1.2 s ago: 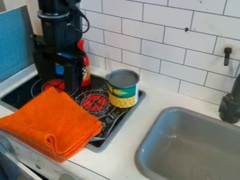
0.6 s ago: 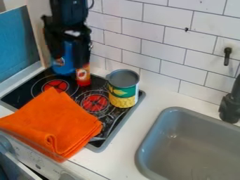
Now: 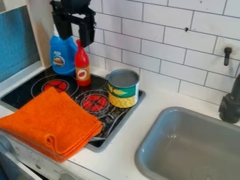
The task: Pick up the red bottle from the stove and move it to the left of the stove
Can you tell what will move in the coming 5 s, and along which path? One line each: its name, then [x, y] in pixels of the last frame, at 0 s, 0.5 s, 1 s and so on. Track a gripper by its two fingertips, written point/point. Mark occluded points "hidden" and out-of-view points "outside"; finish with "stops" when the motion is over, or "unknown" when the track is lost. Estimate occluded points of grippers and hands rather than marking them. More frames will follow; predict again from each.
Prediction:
red bottle: [83, 65] [83, 65] [83, 65] [83, 65] [79, 56] [62, 36] [22, 46] [4, 65] hidden hidden hidden
black robot gripper: [65, 39]/[86, 47] [70, 36]/[88, 43] [71, 44]/[86, 49] [72, 52]/[83, 56] [68, 43]/[78, 46] [49, 21]/[59, 23] [12, 30]/[21, 32] [2, 48]/[3, 50] outside outside outside

